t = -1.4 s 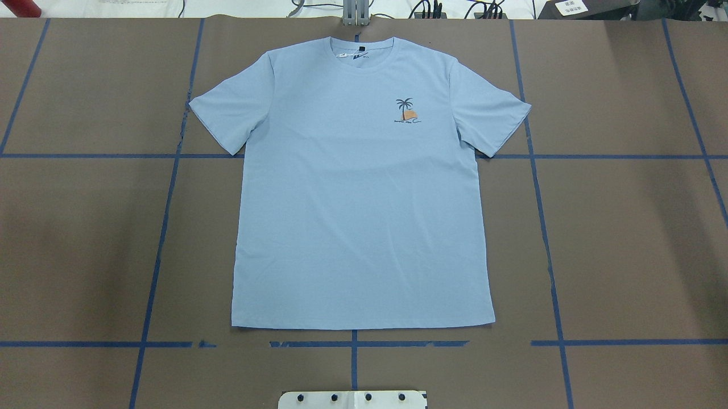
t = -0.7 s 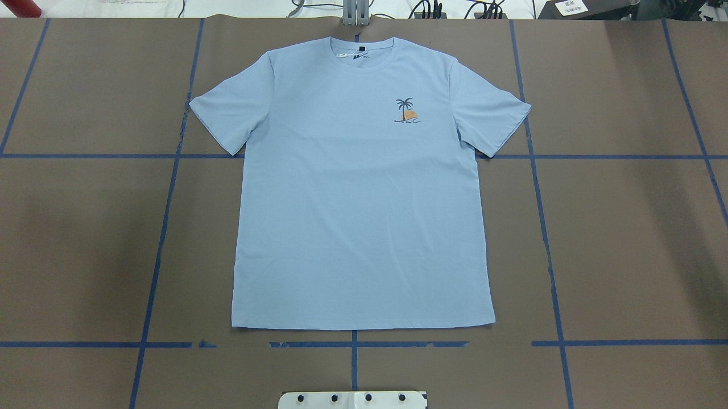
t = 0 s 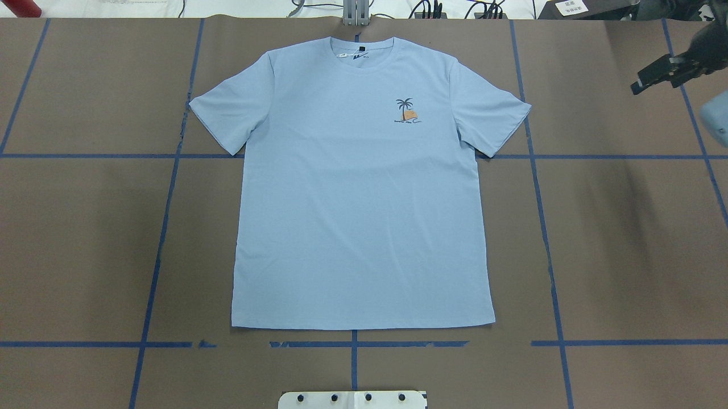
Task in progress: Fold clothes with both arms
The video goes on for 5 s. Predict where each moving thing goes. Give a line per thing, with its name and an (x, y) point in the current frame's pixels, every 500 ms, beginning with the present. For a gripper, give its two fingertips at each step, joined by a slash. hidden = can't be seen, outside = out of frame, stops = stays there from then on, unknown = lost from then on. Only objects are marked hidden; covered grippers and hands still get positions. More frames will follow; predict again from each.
robot's left gripper: outside outside/(5, 82) outside/(14, 72) outside/(16, 67) outside/(17, 65) outside/(17, 64) outside/(16, 64) outside/(17, 61) outside/(17, 58) (46, 40)/(86, 52) (150, 85)/(188, 84)
robot's right gripper: (634, 92)/(670, 85) (550, 92)/(583, 85) (518, 106)/(551, 97) (512, 114)/(541, 105) (520, 113)/(529, 110) (514, 102)/(514, 102) (464, 102)/(465, 102) (420, 89)/(421, 89) (404, 81)/(419, 78) (384, 78)/(422, 75) (406, 95)/(448, 96)

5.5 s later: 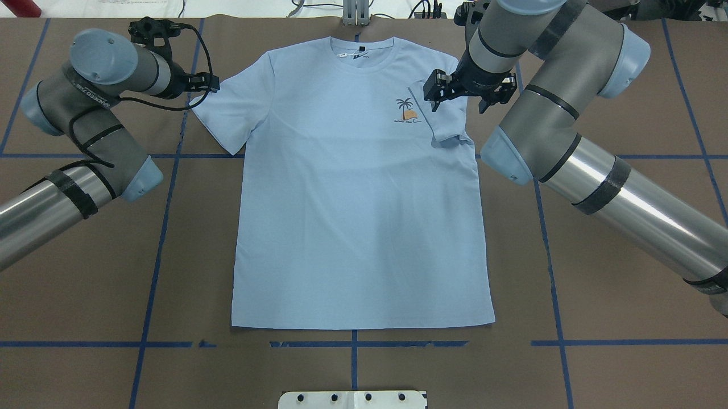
robot's left gripper: (176, 91)/(213, 89) (176, 94)/(210, 93) (180, 99)/(211, 97) (191, 102)/(210, 101) (198, 101)/(206, 101) (216, 91)/(216, 91) (283, 90)/(283, 89) (321, 90)/(322, 90) (318, 91)/(329, 88) (281, 105)/(316, 100) (218, 127)/(260, 128)
robot's right gripper: (435, 108)/(478, 110) (436, 109)/(480, 110) (436, 108)/(479, 110) (437, 108)/(480, 110) (437, 109)/(481, 110) (439, 108)/(482, 110) (443, 111)/(486, 112) (448, 114)/(491, 115) (452, 117)/(495, 119) (458, 142)/(501, 144) (472, 208)/(517, 210)

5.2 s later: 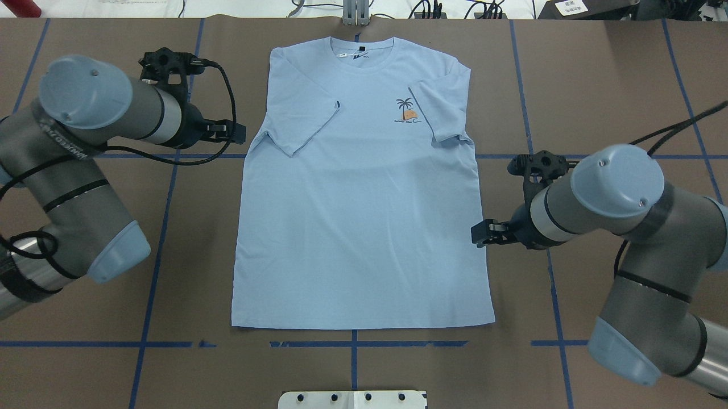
robot's left gripper: (196, 137)/(239, 139) (181, 143)/(225, 145) (181, 143)/(226, 146) (181, 144)/(225, 146) (180, 144)/(225, 146) (180, 145)/(225, 148) (183, 150)/(227, 150) (217, 241)/(259, 226) (222, 314)/(262, 293) (221, 323)/(256, 304) (233, 322)/(247, 315)
robot's right gripper: (478, 245)/(524, 247) (467, 315)/(511, 318) (464, 325)/(508, 328) (467, 316)/(505, 320) (471, 318)/(499, 320) (481, 319)/(482, 319) (477, 316)/(478, 316) (470, 307)/(471, 307) (469, 299)/(470, 299) (466, 295)/(467, 295) (466, 293)/(467, 293)

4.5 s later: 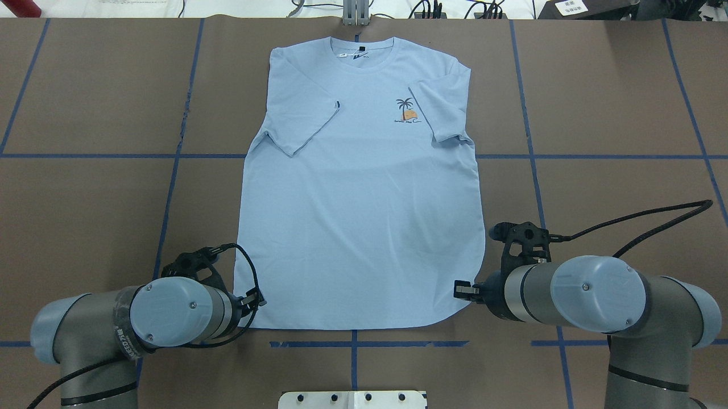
light blue T-shirt: (363, 189) (363, 189) (359, 193) (355, 205) (354, 245) (353, 221) (352, 196) (351, 171) (350, 158) (349, 152) (349, 150)
robot's left gripper: (221, 323)/(255, 305) (235, 321)/(246, 315) (240, 317)/(240, 316) (223, 333)/(223, 333) (213, 377)/(214, 377) (206, 326)/(207, 326) (205, 224)/(205, 224) (211, 140)/(212, 140) (226, 88)/(226, 88) (229, 85)/(229, 84) (234, 85)/(235, 85)
robot's right gripper: (466, 294)/(467, 295) (466, 293)/(467, 293) (466, 292)/(467, 292) (472, 317)/(473, 317) (486, 357)/(487, 357) (481, 290)/(482, 290) (470, 184)/(471, 185) (469, 123)/(470, 123) (455, 92)/(456, 92) (456, 87)/(457, 88) (452, 85)/(453, 85)

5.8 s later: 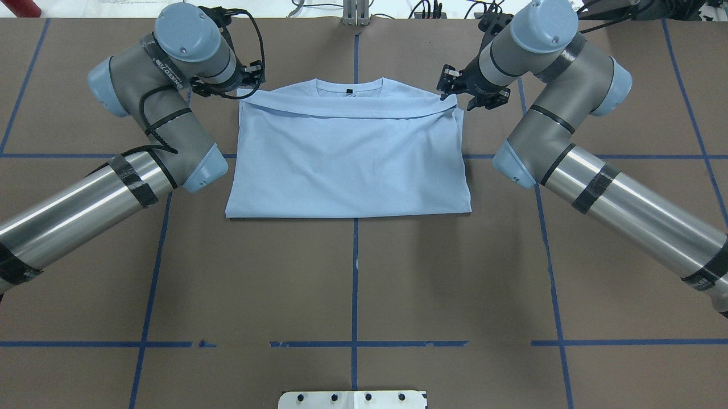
light blue T-shirt: (349, 150) (349, 150) (349, 150) (349, 150) (349, 150) (363, 169) (424, 238) (444, 267) (448, 276) stops
robot's left gripper: (225, 92)/(252, 86) (207, 94)/(247, 85) (205, 94)/(246, 85) (205, 94)/(246, 85) (205, 96)/(246, 87) (206, 95)/(248, 85) (209, 100)/(251, 90) (221, 117)/(263, 107) (264, 196)/(303, 177) (287, 273)/(321, 246) (292, 285)/(320, 261)
robot's right gripper: (444, 99)/(467, 108) (445, 145)/(482, 157) (448, 196)/(485, 205) (455, 200)/(477, 204) (464, 200)/(464, 200) (478, 230)/(478, 231) (533, 339)/(534, 339) (542, 404)/(551, 403) (499, 330)/(538, 333) (497, 262)/(539, 271) (494, 250)/(536, 260)

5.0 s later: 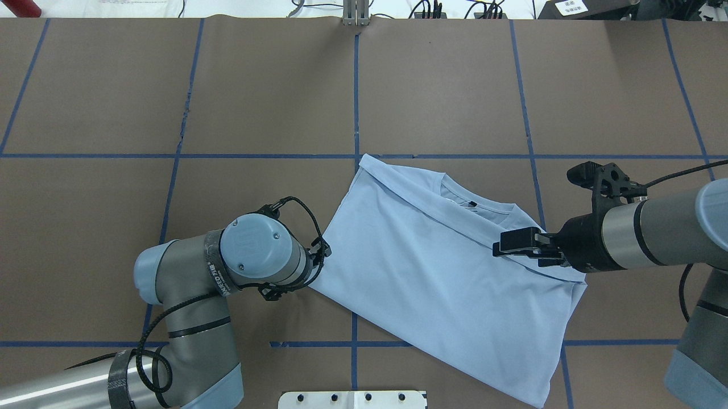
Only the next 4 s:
light blue T-shirt: (448, 276) (448, 276) (436, 267) (403, 245) (367, 216) (359, 195) stops
robot's left gripper: (292, 285)/(320, 261) (306, 270)/(306, 270) (296, 245)/(296, 244) (268, 182)/(269, 182) (275, 115)/(276, 115) (296, 80)/(298, 80) (274, 75)/(303, 67) (245, 88)/(284, 81) (229, 94)/(271, 87)
robot's right gripper: (494, 251)/(536, 260) (495, 248)/(537, 258) (496, 248)/(538, 258) (497, 247)/(539, 257) (498, 243)/(540, 253) (494, 238)/(535, 248) (475, 226)/(516, 236) (416, 227)/(461, 228) (371, 265)/(413, 253)

